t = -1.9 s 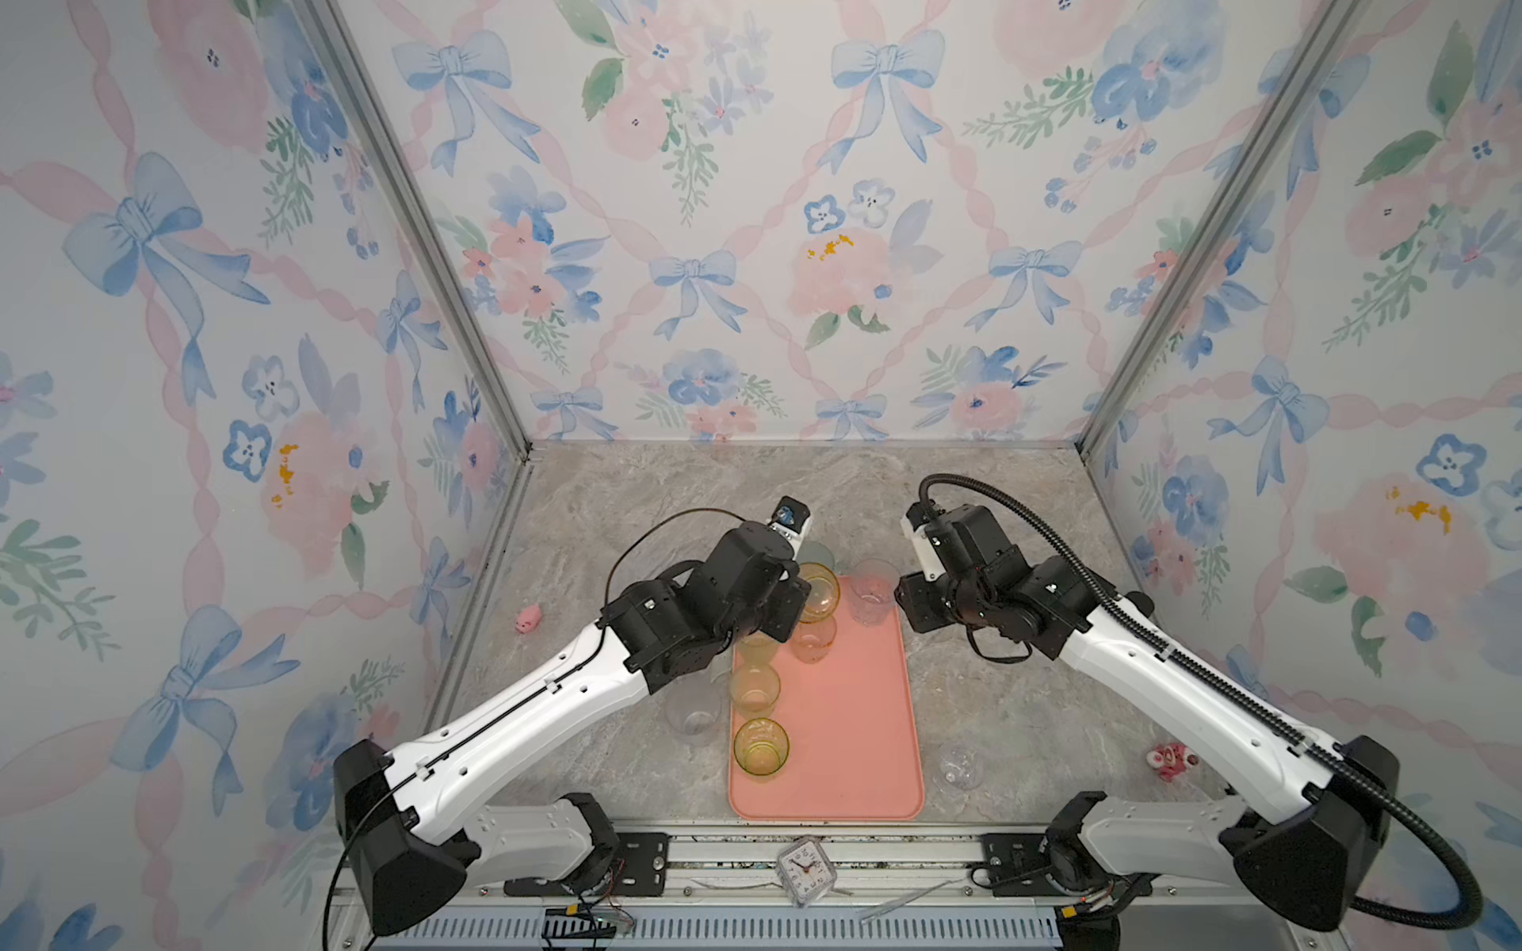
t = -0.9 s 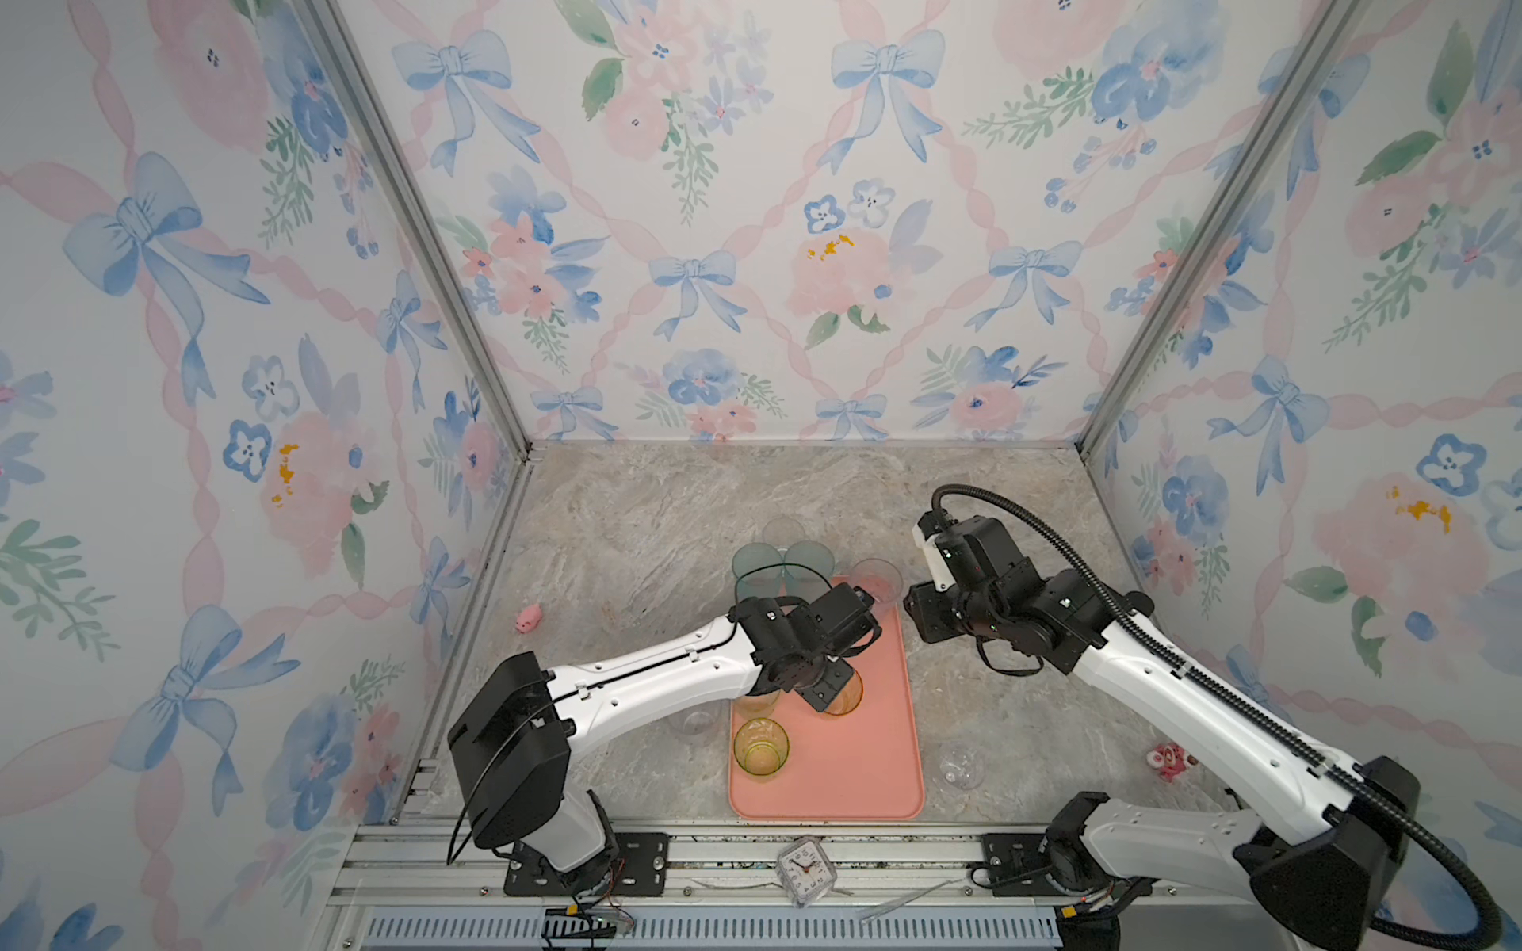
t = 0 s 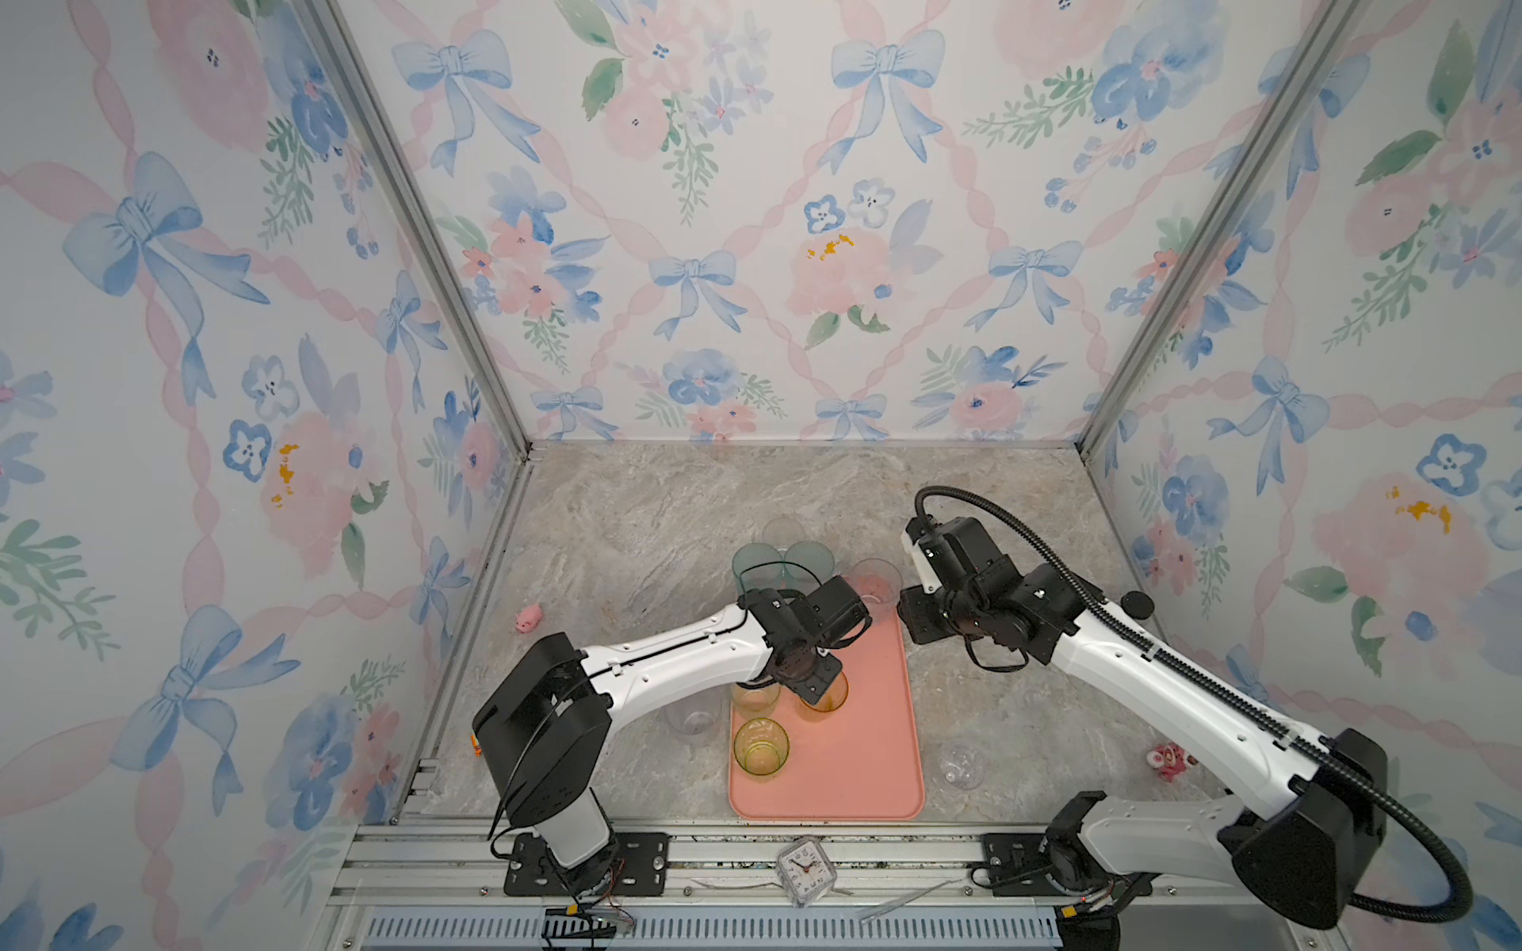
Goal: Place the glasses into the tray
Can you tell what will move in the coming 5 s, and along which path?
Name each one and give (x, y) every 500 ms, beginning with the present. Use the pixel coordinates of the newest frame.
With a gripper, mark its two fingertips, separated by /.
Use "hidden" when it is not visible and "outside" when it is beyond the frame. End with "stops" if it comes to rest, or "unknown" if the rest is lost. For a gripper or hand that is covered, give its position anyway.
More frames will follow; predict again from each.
robot's left gripper: (805, 671)/(805, 671) (801, 670)/(805, 672) (798, 668)/(808, 675) (797, 632)/(807, 638) (685, 578)/(702, 578) (600, 579)/(620, 574) (581, 584)/(602, 577) (570, 585)/(590, 579) stops
robot's right gripper: (900, 610)/(923, 604) (896, 611)/(920, 605) (894, 613)/(918, 607) (894, 613)/(917, 607) (847, 612)/(866, 601) (736, 655)/(747, 643) (716, 681)/(724, 670) (715, 695)/(723, 685) stops

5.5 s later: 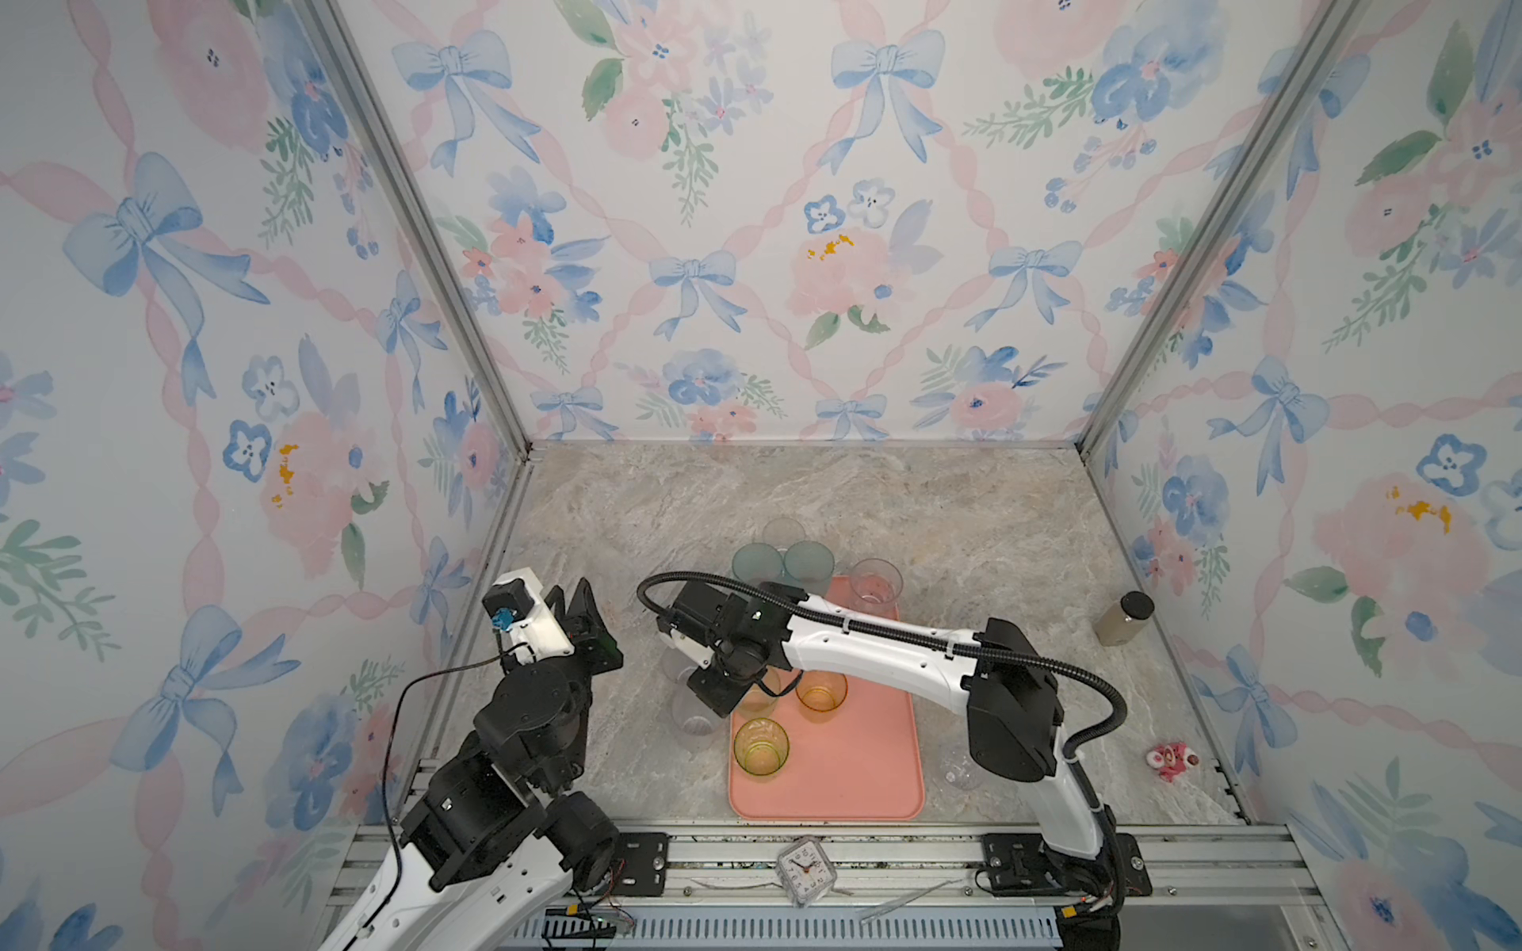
frosted clear glass: (697, 706) (704, 697) (799, 628) (875, 604) (874, 614) (873, 623) stops
robot's left gripper: (564, 587)/(586, 580) (577, 584)/(601, 577) (615, 581)/(638, 578) (641, 575)/(663, 573) (649, 576)/(671, 575) (651, 577)/(672, 576) (652, 576)/(674, 574) (656, 578)/(678, 577) (656, 579)/(678, 578) (655, 584)/(676, 583) (658, 594)/(674, 593)
robot's right gripper: (711, 693)/(712, 692) (717, 680)/(718, 679) (825, 604)/(826, 603) (909, 590)/(910, 589) (907, 604)/(908, 604) (898, 612)/(899, 611) (898, 616)/(899, 615) (896, 617)/(897, 616) (894, 619)/(903, 616) (891, 615)/(907, 609) (902, 589)/(928, 582)

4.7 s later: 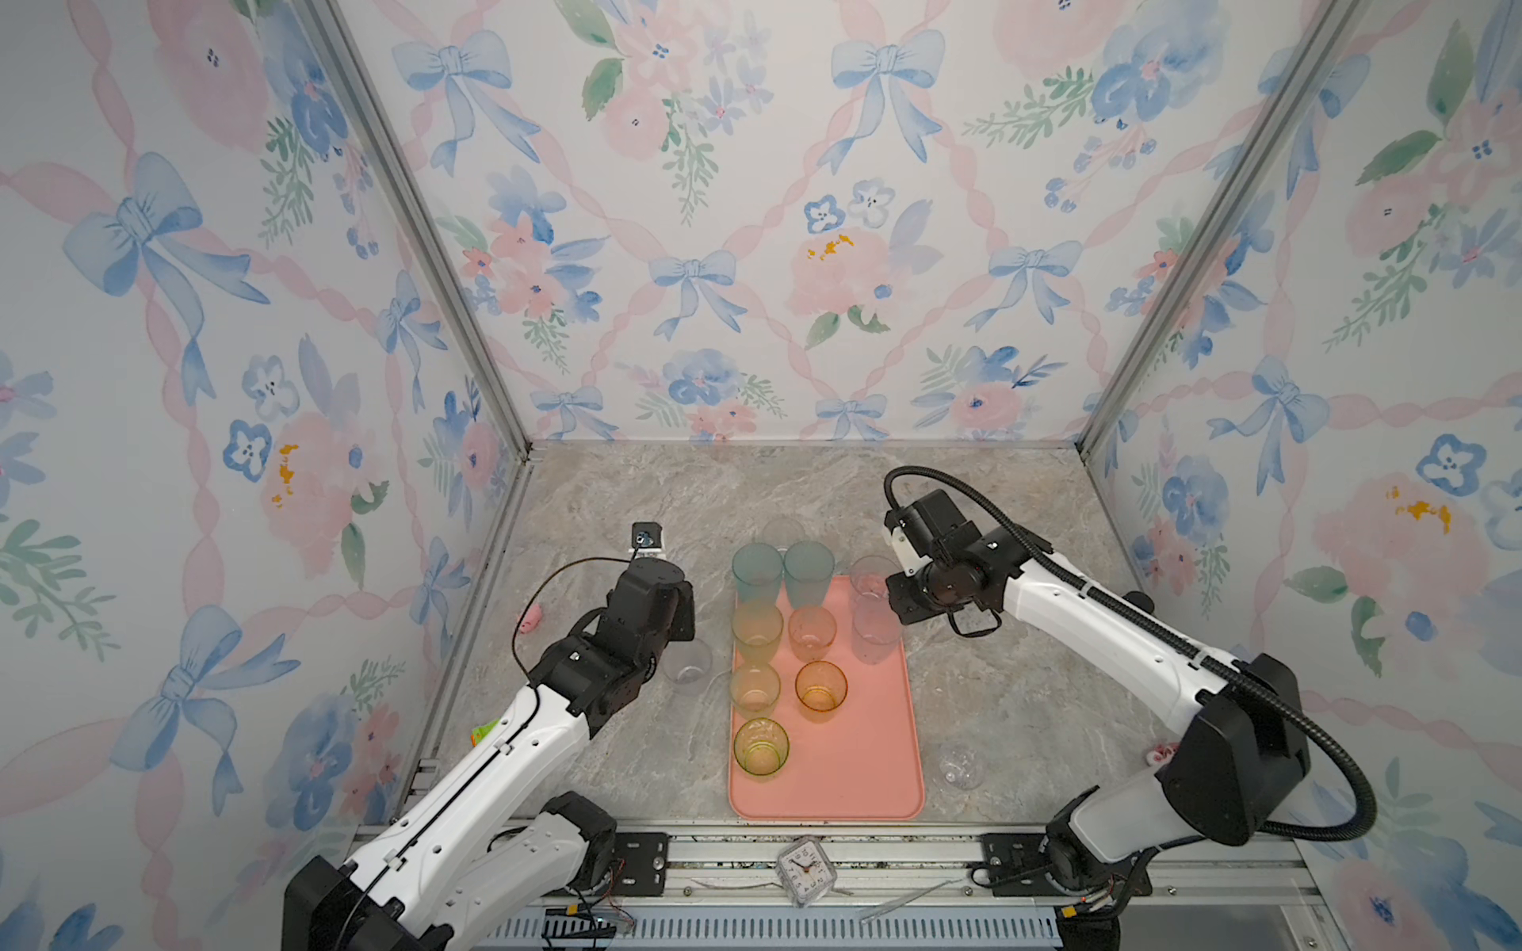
clear glass: (690, 661) (690, 661) (690, 661) (690, 661) (690, 661) (690, 661) (690, 661) (690, 660) (690, 659) (690, 617) (773, 604)
robot's left gripper: (656, 585)/(675, 584) (657, 603)/(673, 601) (662, 610)/(678, 609) (659, 631)/(673, 629) (661, 644)/(672, 643) (660, 651)/(669, 650) (662, 653)/(667, 653) (665, 655)/(666, 655) (664, 650)/(664, 650) (665, 604)/(666, 604) (748, 586)/(748, 586)
robot's right gripper: (892, 604)/(913, 597) (920, 579)/(949, 571) (955, 596)/(986, 591) (943, 597)/(972, 593) (938, 601)/(966, 596) (936, 603)/(964, 598) (937, 602)/(965, 597) (937, 602)/(965, 597) (939, 602)/(967, 597) (955, 600)/(985, 599) (975, 603)/(1004, 606)

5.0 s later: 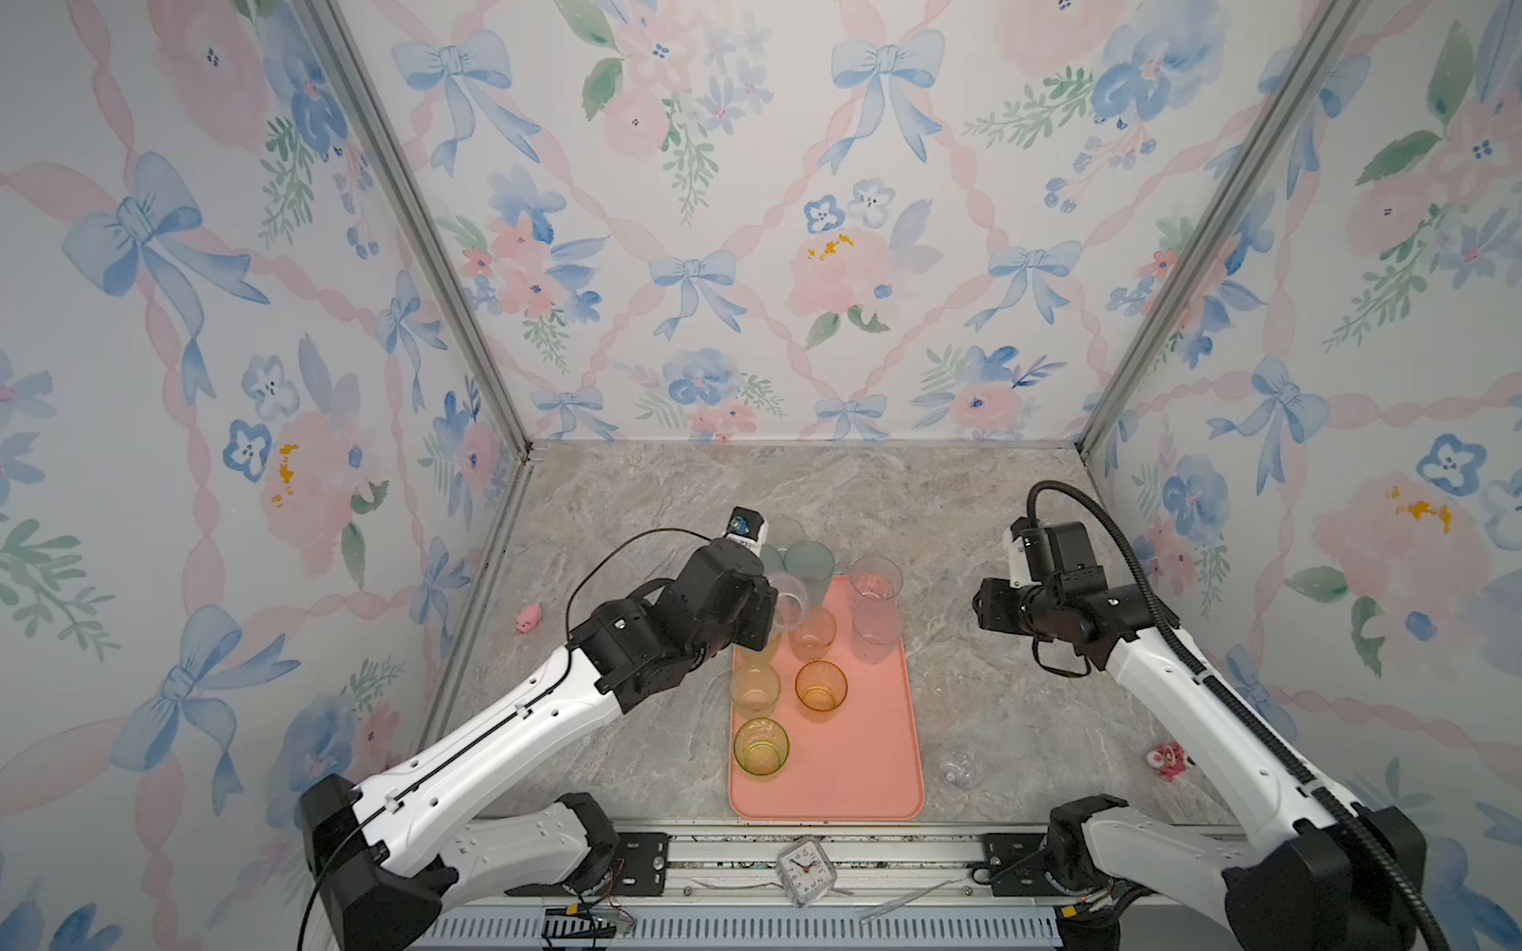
clear glass: (780, 604) (875, 668) (889, 699) stops
robot's left gripper: (758, 588)/(758, 588) (857, 645)/(857, 645) (877, 676)/(877, 676) (873, 674)/(873, 675) (871, 676)/(871, 676) (873, 676)/(873, 676) (871, 674)/(872, 674) (871, 673)/(871, 673) (861, 668)/(869, 674) (862, 664)/(871, 671) (851, 627)/(861, 634)

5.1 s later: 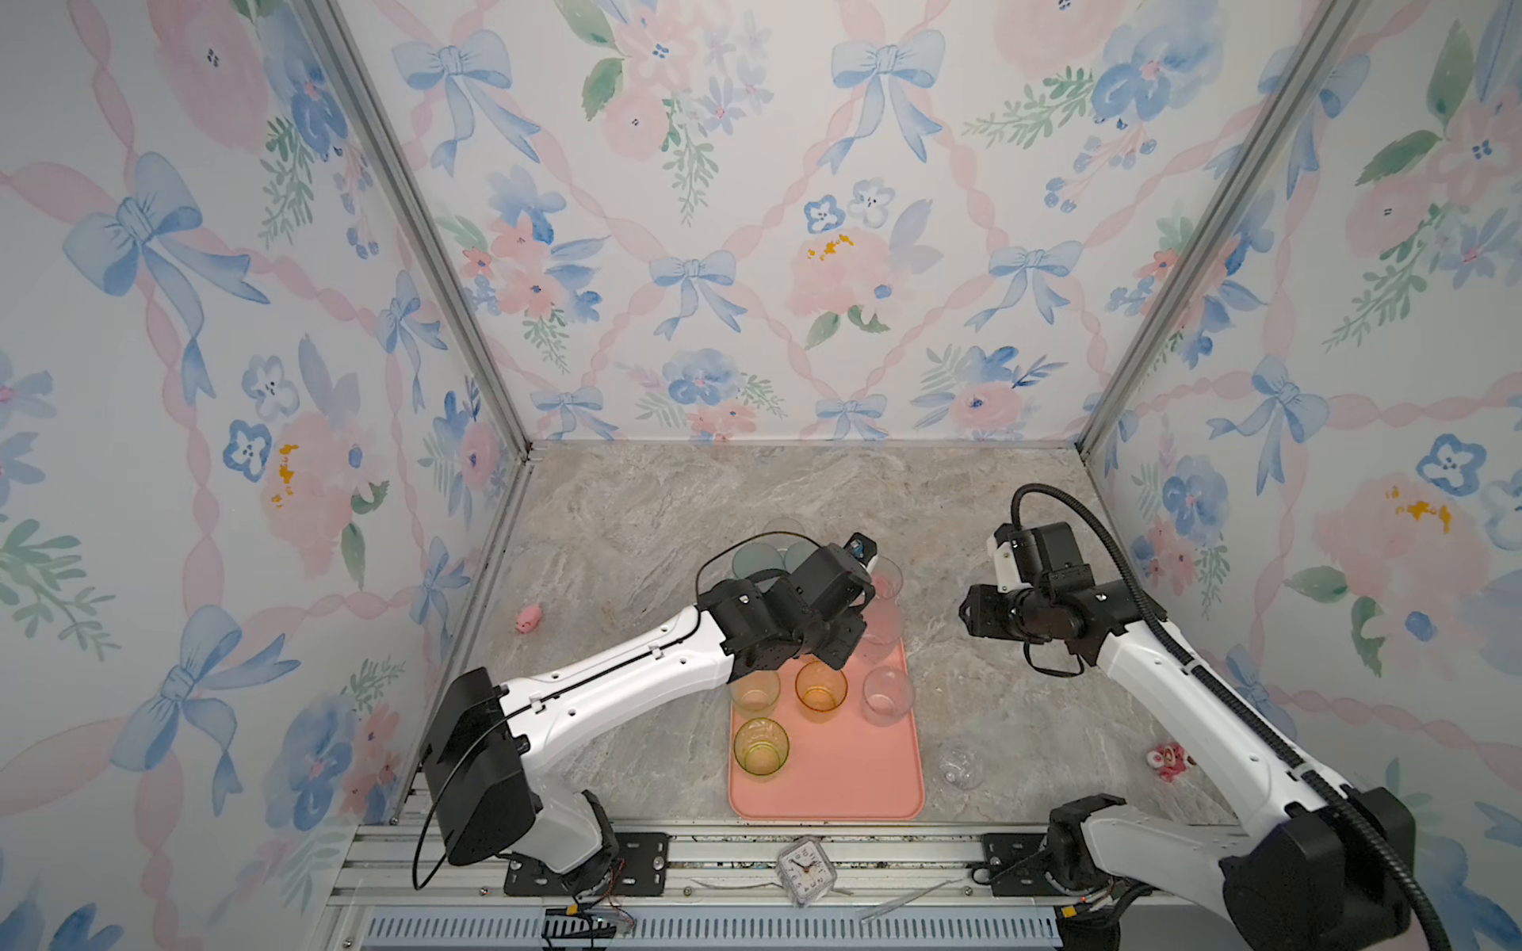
small faceted clear glass: (958, 768) (958, 768) (958, 768) (958, 768) (958, 768) (958, 768) (958, 768) (958, 768) (944, 764) (925, 761) (893, 768)
robot's left gripper: (836, 613)/(847, 619) (740, 585)/(754, 588) (687, 586)/(706, 587) stops
robot's right gripper: (960, 612)/(988, 615) (959, 644)/(991, 643) (967, 685)/(997, 684) (989, 736)/(1006, 738) (993, 760)/(1002, 762) (983, 766)/(992, 767) (976, 768)/(985, 769) (979, 772)/(984, 773) (983, 762)/(985, 763) (948, 763)/(950, 763) (910, 760)/(912, 760)

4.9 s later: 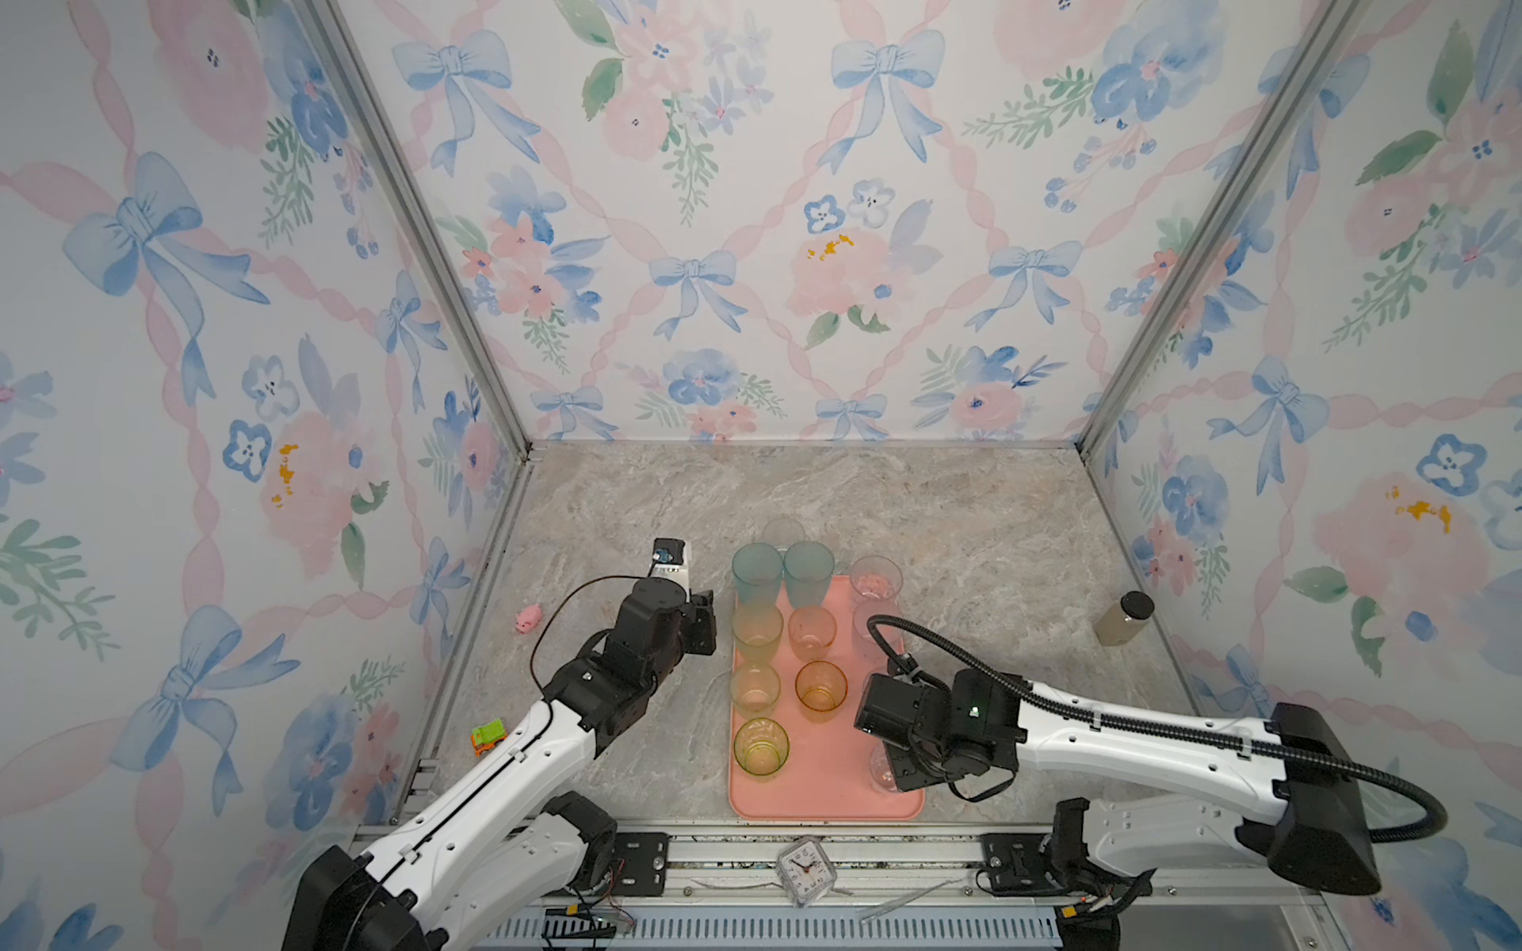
robot's left gripper: (691, 593)/(710, 593) (690, 593)/(709, 593) (688, 592)/(708, 592) (688, 592)/(707, 592) (687, 593)/(707, 593) (668, 591)/(695, 590) (620, 578)/(682, 569) (584, 603)/(646, 593) (568, 602)/(629, 586) (580, 593)/(641, 585) (588, 593)/(649, 590)
robot's right gripper: (912, 762)/(913, 761) (904, 760)/(906, 760) (908, 763)/(910, 762) (904, 763)/(917, 760) (898, 760)/(926, 752) (944, 652)/(987, 649) (999, 561)/(1052, 565) (1018, 564)/(1070, 572) (1017, 565)/(1069, 573) (1013, 571)/(1065, 579) (1010, 589)/(1060, 596)

